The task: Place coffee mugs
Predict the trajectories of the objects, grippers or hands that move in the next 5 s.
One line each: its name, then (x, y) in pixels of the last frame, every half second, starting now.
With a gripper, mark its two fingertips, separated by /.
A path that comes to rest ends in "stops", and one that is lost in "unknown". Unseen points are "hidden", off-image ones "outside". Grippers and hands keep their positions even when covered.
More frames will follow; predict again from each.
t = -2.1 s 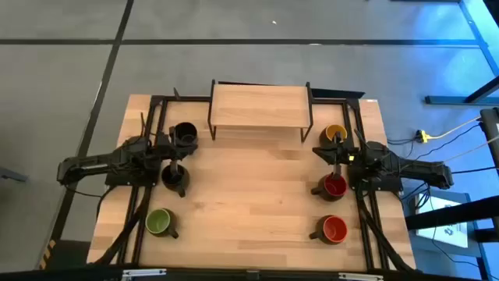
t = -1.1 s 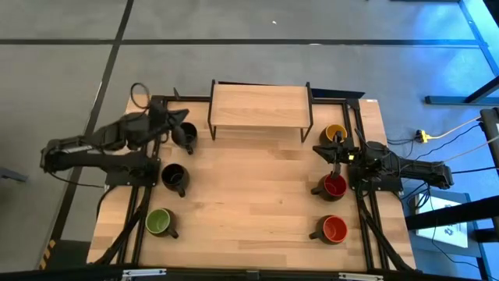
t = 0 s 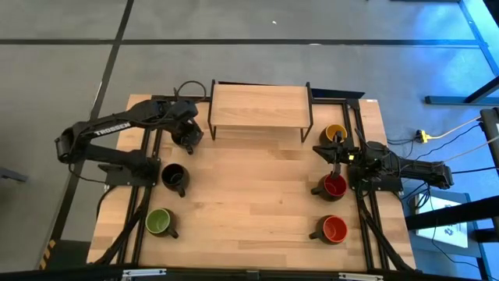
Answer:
black mug: (185, 136) (184, 136) (184, 136) (183, 136) (178, 123) (178, 105) (193, 90) (218, 83) (225, 85) stops
robot's left gripper: (187, 129)/(194, 133) (188, 138)/(194, 142) (190, 144)/(195, 148) (192, 144)/(193, 144) (185, 129)/(186, 129) (188, 107)/(189, 108) (208, 89)/(209, 90) (229, 92)/(229, 93) (233, 99)/(233, 99) stops

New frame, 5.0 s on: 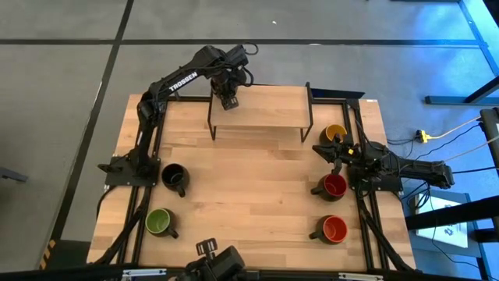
black mug with dark red interior: (331, 187) (331, 187) (331, 187) (331, 187) (331, 187) (331, 187) (330, 187) (331, 184) (312, 181) (296, 180) (294, 180)
robot's left gripper: (229, 98)/(230, 99) (228, 95)/(229, 101) (230, 92)/(232, 99) (235, 110)/(237, 118) (217, 131)/(218, 139) (207, 138)/(208, 145) stops
robot's right gripper: (312, 148)/(312, 148) (312, 149)/(312, 149) (314, 151)/(314, 145) (310, 154)/(311, 146) (301, 160)/(304, 153) (312, 189)/(320, 185) (321, 187)/(330, 184) (318, 183)/(323, 182) (305, 186)/(306, 186) (290, 191)/(290, 191) (288, 189)/(289, 188)

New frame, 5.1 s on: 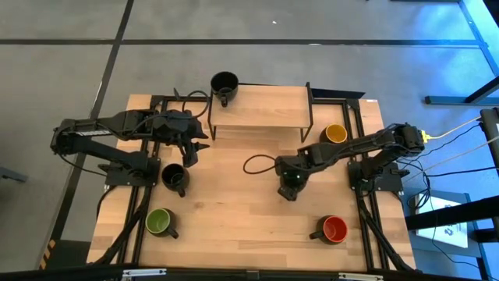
black mug with dark red interior: (293, 180) (293, 180) (293, 180) (294, 180) (293, 180) (291, 178) (289, 176) (289, 176) (289, 172) (288, 169) (288, 168)
robot's right gripper: (288, 189)/(289, 187) (287, 186)/(291, 179) (303, 165)/(308, 158) (301, 169)/(307, 164) (300, 170)/(304, 166) (298, 169)/(300, 168) (296, 175)/(304, 168) (290, 202)/(297, 196) (297, 182)/(305, 177) (296, 183)/(304, 179) (288, 186)/(297, 182)

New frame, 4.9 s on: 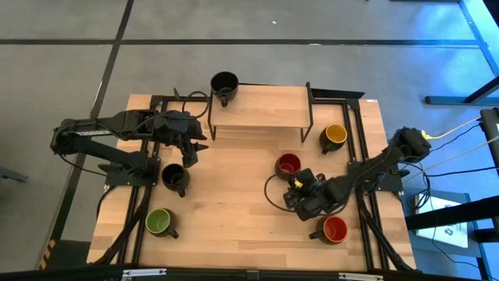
black mug with dark red interior: (288, 168) (287, 168) (283, 166) (268, 145) (259, 108) (258, 87) (253, 86) stops
robot's right gripper: (288, 188)/(297, 184) (290, 181)/(294, 179) (291, 181)/(292, 179) (277, 155)/(278, 154) (264, 120)/(266, 119) (263, 99)/(265, 98) (257, 100)/(259, 99) (256, 99)/(258, 99) (254, 100)/(257, 99) (247, 102)/(254, 100) (250, 102)/(258, 98)

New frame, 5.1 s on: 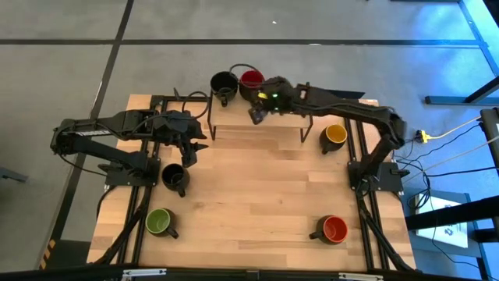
black mug with yellow interior: (333, 138) (333, 138) (333, 138) (333, 138) (333, 138) (336, 138) (327, 145) (311, 157) (296, 169) stops
robot's right gripper: (252, 107)/(259, 101) (293, 128)/(299, 120) (330, 139)/(338, 134) (327, 141)/(335, 137) (326, 142)/(334, 137) (328, 141)/(329, 141) (326, 147)/(326, 147) (303, 171)/(303, 171) (292, 179)/(292, 179) (293, 182)/(294, 179) (298, 184)/(307, 179)

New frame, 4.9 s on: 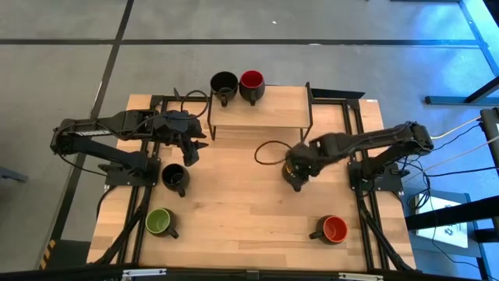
black mug with yellow interior: (295, 171) (295, 171) (295, 171) (293, 171) (293, 166) (293, 153) (290, 120) (285, 90) (282, 87) stops
robot's right gripper: (299, 179)/(307, 174) (294, 189)/(304, 185) (292, 186)/(302, 183) (295, 186)/(299, 185) (299, 182)/(301, 181) (302, 169)/(305, 168) (299, 133)/(301, 132) (291, 104)/(293, 103) (288, 102)/(290, 101) (285, 102)/(290, 100) (280, 101)/(286, 99)

